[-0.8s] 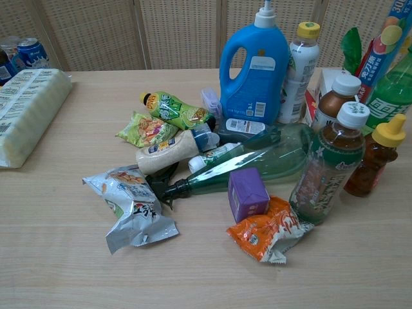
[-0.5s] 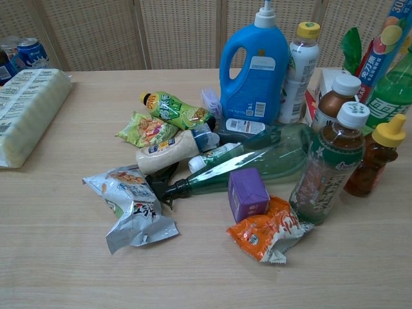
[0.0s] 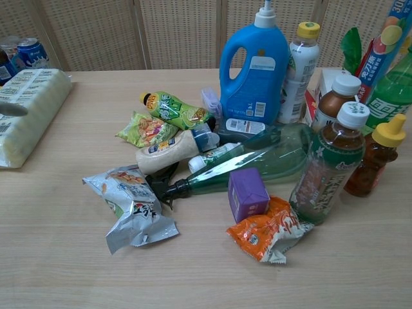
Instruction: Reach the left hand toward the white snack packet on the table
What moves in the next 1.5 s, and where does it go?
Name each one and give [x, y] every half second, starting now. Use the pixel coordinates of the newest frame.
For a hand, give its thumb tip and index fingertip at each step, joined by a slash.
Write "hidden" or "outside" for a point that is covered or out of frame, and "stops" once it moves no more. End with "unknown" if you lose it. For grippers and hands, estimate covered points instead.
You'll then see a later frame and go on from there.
white snack packet: [131, 208] [131, 208] [133, 207] [142, 204]
left robot hand: [0, 161]/[27, 111] [59, 196]/[89, 149] [108, 222]/[135, 180] [111, 209]/[122, 183]

